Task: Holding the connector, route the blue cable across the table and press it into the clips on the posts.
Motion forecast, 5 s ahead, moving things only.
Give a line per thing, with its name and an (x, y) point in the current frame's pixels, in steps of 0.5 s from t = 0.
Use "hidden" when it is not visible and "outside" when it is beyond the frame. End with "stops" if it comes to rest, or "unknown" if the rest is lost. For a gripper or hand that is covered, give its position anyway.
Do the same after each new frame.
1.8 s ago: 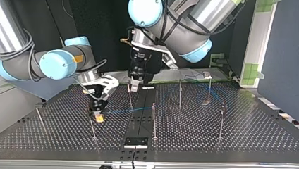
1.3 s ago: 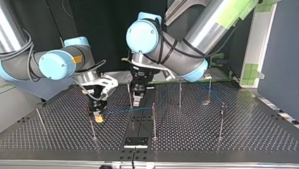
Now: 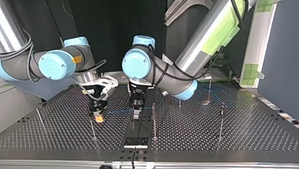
robot's left gripper: (136, 114) (134, 112) (136, 110) (138, 99) (139, 90) (140, 78) (137, 80) (135, 82) (137, 83) (136, 88) (140, 95)
robot's right gripper: (103, 115) (103, 115) (104, 115) (109, 107) (111, 95) (112, 84) (112, 80) (112, 78) (111, 81) (111, 83) (109, 87)

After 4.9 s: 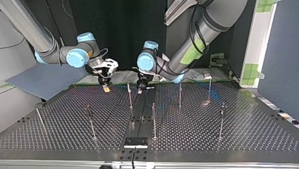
blue cable with connector: (178, 91) (178, 91) (177, 91) (177, 91) (175, 91) (174, 91) (172, 91) stops
robot's left gripper: (140, 93) (140, 97) (139, 94) (142, 91) (134, 80) (120, 71) (117, 73) (112, 83) (117, 88) stops
robot's right gripper: (109, 87) (107, 88) (106, 89) (104, 89) (102, 90) (99, 90) (93, 90) stops

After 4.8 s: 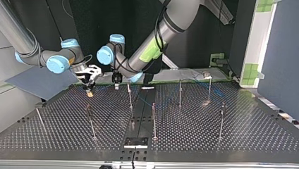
blue cable with connector: (172, 91) (171, 91) (169, 92) (165, 93) (162, 94) (161, 95) (160, 96) stops
robot's left gripper: (117, 86) (116, 87) (112, 89) (108, 91) (100, 96) (102, 103) (110, 113) (113, 121) (110, 118) (109, 114) (106, 104)
robot's right gripper: (93, 92) (93, 92) (87, 96) (76, 104) (72, 106) (69, 109) (69, 111) (65, 114) stops

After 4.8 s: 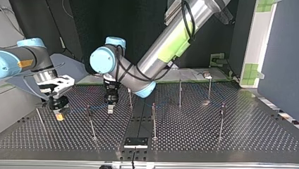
robot's left gripper: (110, 108) (102, 97) (113, 99) (122, 92) (131, 85) (136, 77) (142, 69) (148, 60) (154, 52) (161, 44) (161, 44)

